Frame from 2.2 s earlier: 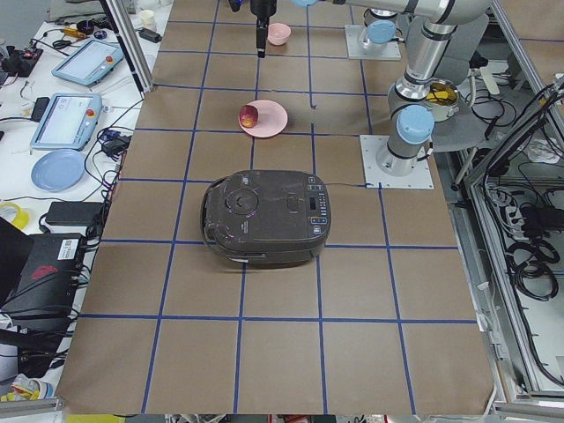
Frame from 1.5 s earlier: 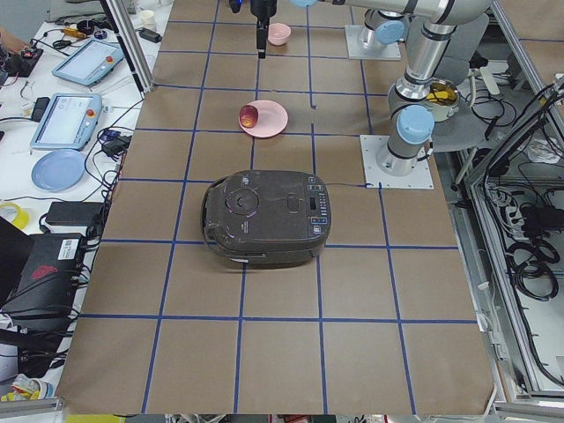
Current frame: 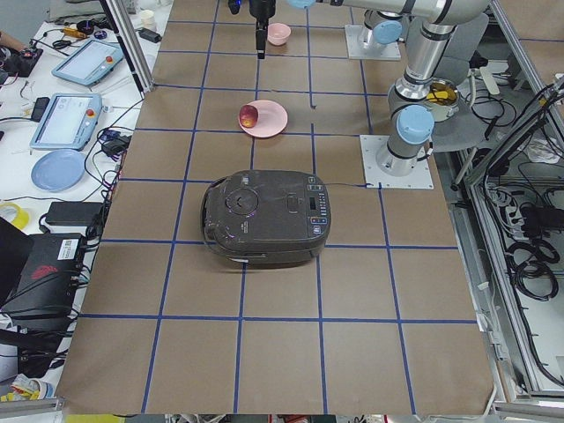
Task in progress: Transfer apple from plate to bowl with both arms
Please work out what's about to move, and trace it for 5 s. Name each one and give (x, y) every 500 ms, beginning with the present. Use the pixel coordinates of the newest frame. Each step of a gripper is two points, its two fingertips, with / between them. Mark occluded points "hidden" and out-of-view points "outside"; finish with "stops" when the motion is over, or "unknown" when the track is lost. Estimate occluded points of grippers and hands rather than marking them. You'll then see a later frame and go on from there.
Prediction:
red apple: (248, 115) (248, 115) (248, 115) (248, 115) (248, 115) (248, 115) (248, 115) (248, 113) (245, 106) (245, 92) (246, 80)
pink bowl: (279, 34) (279, 34) (279, 34) (279, 34) (279, 34) (279, 34) (279, 34) (278, 33) (276, 30) (276, 46) (277, 61)
left gripper: (261, 59)/(261, 51) (258, 61)/(258, 53) (255, 71)/(255, 63) (252, 96)/(252, 87) (249, 119)/(249, 109) (248, 120)/(249, 111) (247, 122)/(248, 113) (246, 120)/(247, 112) (244, 113)/(245, 105) (244, 101)/(245, 93) (245, 89)/(245, 81)
right gripper: outside outside outside outside outside outside outside (276, 30)/(275, 27) (275, 26)/(274, 23) (275, 41)/(274, 39) (275, 55)/(274, 52)

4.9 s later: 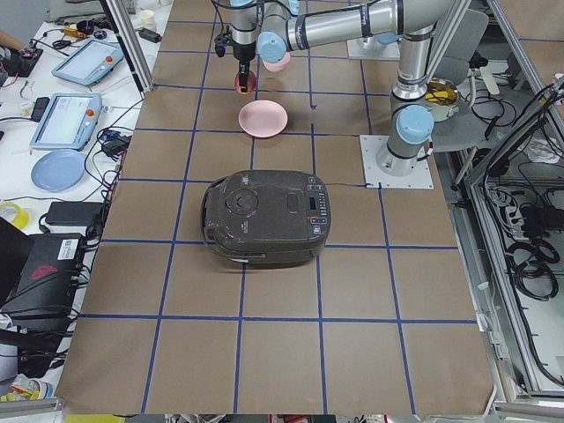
red apple: (245, 82) (250, 75) (255, 68) (260, 61) (268, 59) (272, 62) (276, 65) (279, 69) stops
pink bowl: (277, 60) (278, 64) (279, 68) stops
left gripper: (243, 91)/(244, 83) (249, 84)/(250, 76) (255, 77)/(255, 69) (260, 70)/(260, 62) (269, 67)/(269, 59) (274, 69)/(274, 61) (277, 71)/(277, 63) (281, 73)/(281, 65) (272, 80)/(272, 71) (265, 77)/(265, 67) (261, 67)/(261, 58)

